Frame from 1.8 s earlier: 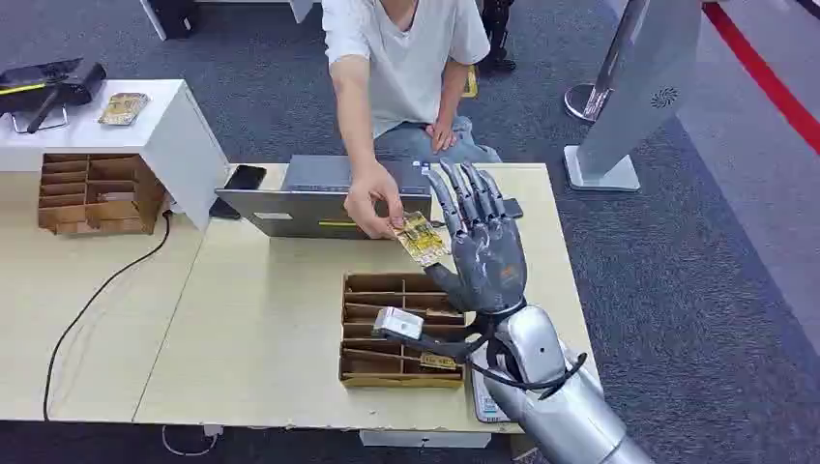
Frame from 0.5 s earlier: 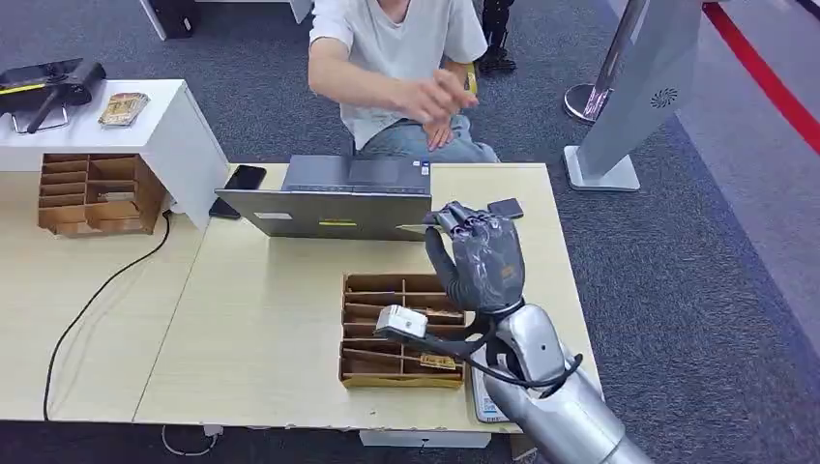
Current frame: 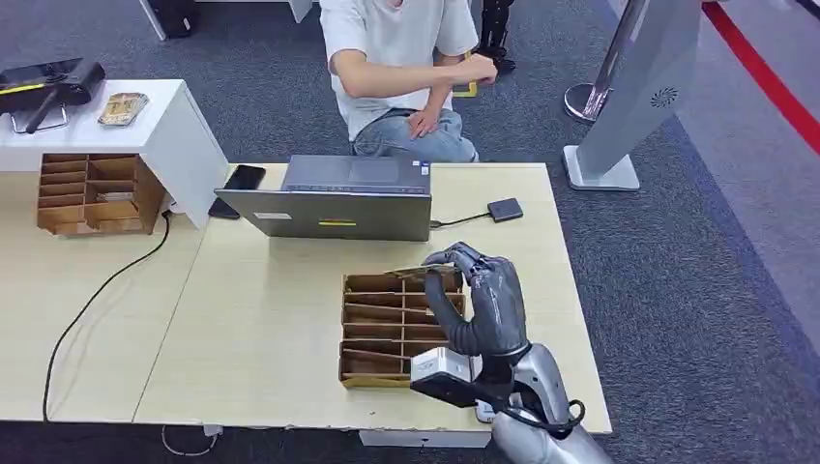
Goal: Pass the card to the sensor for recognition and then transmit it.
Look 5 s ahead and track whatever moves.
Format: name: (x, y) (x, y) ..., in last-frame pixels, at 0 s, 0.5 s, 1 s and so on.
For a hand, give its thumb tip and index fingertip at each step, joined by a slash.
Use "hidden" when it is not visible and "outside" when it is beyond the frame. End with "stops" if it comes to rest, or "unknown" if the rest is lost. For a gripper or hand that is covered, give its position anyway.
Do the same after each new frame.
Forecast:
yellow printed card: (415, 270) (433, 305) (447, 335) (460, 353) (472, 368) (483, 376) (492, 375) (496, 375) (502, 379) (518, 374) (509, 368)
robot hand: (432, 273)/(425, 263) (450, 308)/(443, 296) (469, 334)/(462, 322) (480, 352)/(476, 338) (489, 368)/(488, 352) (498, 376)/(499, 359) (506, 373)/(507, 357) (509, 373)/(511, 357) (515, 375)/(518, 360) (531, 370)/(535, 352) (520, 362)/(523, 344)
human hand on the left: (484, 74)/(493, 77) (487, 97)/(493, 103) (473, 101)/(478, 108) (469, 104)/(475, 111) stops
human hand on the right: (410, 121)/(413, 137) (407, 111)/(409, 123) (415, 108)/(419, 117) (417, 114)/(422, 125) (418, 122)/(423, 137) (419, 128)/(425, 146) stops

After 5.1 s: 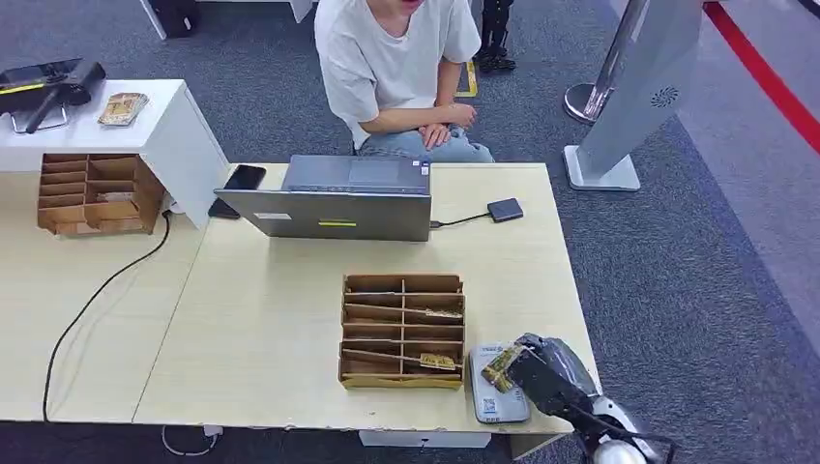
yellow printed card: (506, 367) (497, 369) (488, 372) (484, 364) (484, 342) (488, 315) (491, 288) (491, 260) (477, 228) (457, 192) (445, 162)
robot hand: (516, 360)/(519, 342) (505, 361)/(507, 344) (493, 363)/(495, 346) (491, 356)/(493, 340) (491, 341)/(489, 326) (495, 315)/(492, 301) (499, 290)/(495, 277) (500, 263)/(495, 251) (487, 231)/(483, 219) (463, 205)/(466, 180) (424, 227)/(457, 144)
human hand on the left: (469, 109)/(474, 117) (469, 109)/(474, 117) (469, 109)/(474, 117) (469, 109)/(474, 117) (469, 109)/(474, 117) (457, 116)/(466, 117) (444, 123)/(458, 118) (434, 133)/(452, 126) (436, 158)/(458, 162) (449, 183)/(470, 170) (440, 158)/(463, 140)

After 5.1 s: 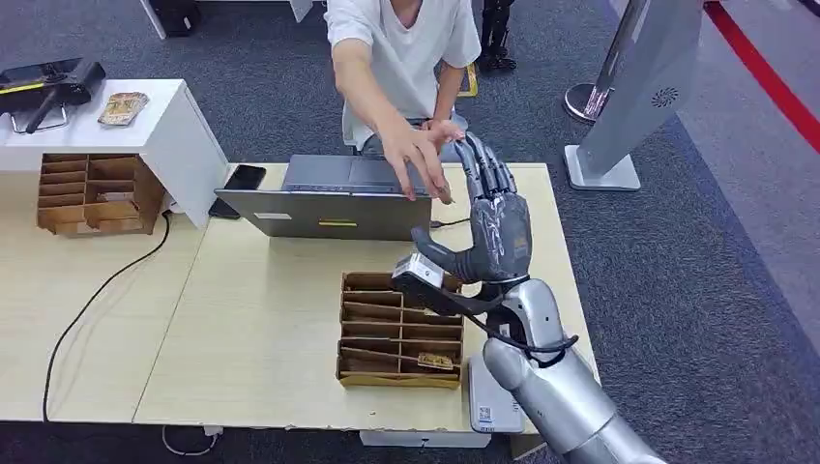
yellow printed card: (442, 156) (459, 105) (492, 88) (486, 97) (479, 106) stops
robot hand: (416, 232)/(455, 137) (414, 247)/(468, 149) (446, 314)/(492, 203) (463, 343)/(505, 238) (480, 372)/(519, 273) (478, 393)/(516, 297) (448, 401)/(491, 305) (417, 409)/(465, 313) (402, 413)/(445, 320) (409, 409)/(435, 327) (423, 413)/(437, 338)
human hand on the left: (438, 153)/(461, 135) (451, 100)/(471, 85) (493, 70)/(504, 81) (488, 84)/(498, 93) (483, 97)/(492, 104) (481, 105)/(488, 111) (482, 104)/(489, 110) stops

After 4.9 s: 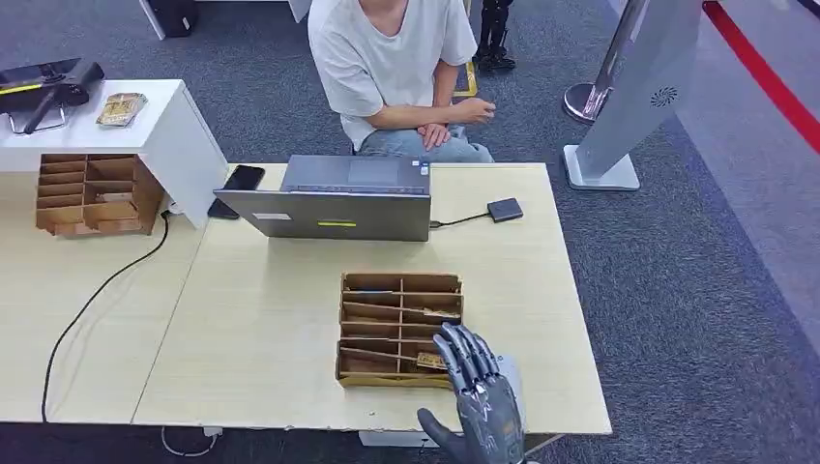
robot hand: (422, 413)/(436, 337) (429, 415)/(441, 341) (434, 431)/(439, 358) (428, 433)/(430, 360) (422, 431)/(423, 358) (420, 423)/(420, 356) (423, 415)/(421, 355) (425, 408)/(423, 354) (427, 401)/(425, 354) (429, 396)/(426, 353) (429, 394)/(427, 351)

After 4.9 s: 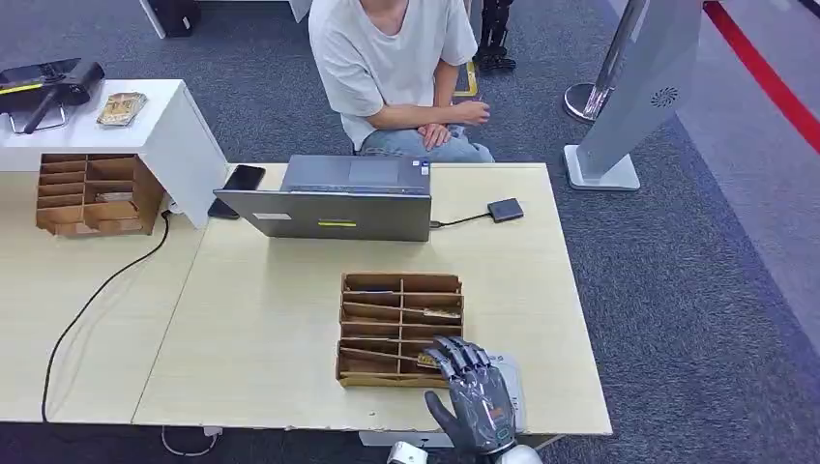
yellow printed card: hidden hidden hidden hidden hidden hidden hidden hidden (456, 101) (415, 105) (373, 109)
yellow printed card: (436, 363) (436, 363) (436, 363) (436, 363) (435, 369) (433, 367) (431, 364) (429, 355) (430, 343) (435, 330) (439, 317)
robot hand: (429, 395)/(427, 351) (430, 392)/(427, 350) (431, 389)/(427, 351) (433, 385)/(430, 355) (433, 375)/(429, 362) (430, 374)/(427, 360) (428, 372)/(426, 357) (427, 368)/(425, 350) (429, 362)/(426, 343) (433, 353)/(430, 334) (438, 343)/(434, 326)
human hand on the left: (483, 104)/(489, 111) (483, 104)/(489, 111) (483, 104)/(489, 111) (482, 104)/(488, 111) (483, 104)/(488, 111) (482, 104)/(488, 111) (481, 104)/(487, 111) (478, 99)/(487, 107) (458, 94)/(471, 103) (410, 93)/(432, 102) (363, 92)/(393, 100)

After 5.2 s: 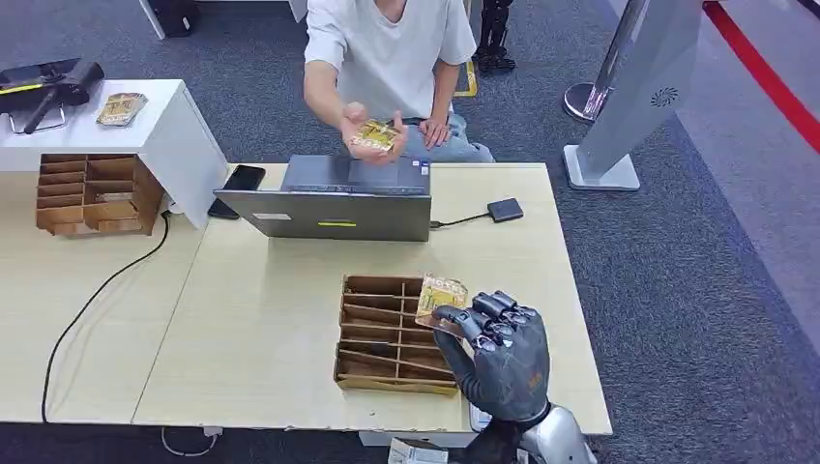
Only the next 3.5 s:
yellow printed card: (375, 135) (398, 178) (407, 210) (403, 210) (372, 214) (365, 158) (383, 76) hidden
yellow printed card: (441, 305) (446, 264) (433, 229) (420, 220) (383, 222) (371, 162) (386, 77) hidden
robot hand: (438, 333)/(436, 313) (442, 288)/(438, 269) (425, 250)/(424, 231) (412, 234)/(413, 215) (361, 258)/(379, 185) (331, 278)/(362, 171) (339, 295)/(377, 177) (352, 310)/(391, 187)
human hand on the left: (354, 113)/(400, 118) (369, 165)/(427, 150) (373, 197)/(447, 187) (375, 202)/(445, 186) (348, 209)/(397, 217) (356, 143)/(389, 163) (400, 73)/(415, 90) (410, 115)/(419, 123)
human hand on the right: (422, 127)/(428, 150) (422, 128)/(427, 150) (420, 129)/(427, 151) (420, 131)/(427, 152) (419, 132)/(426, 153) (417, 132)/(425, 154) (409, 128)/(413, 146) (398, 123)/(396, 135)

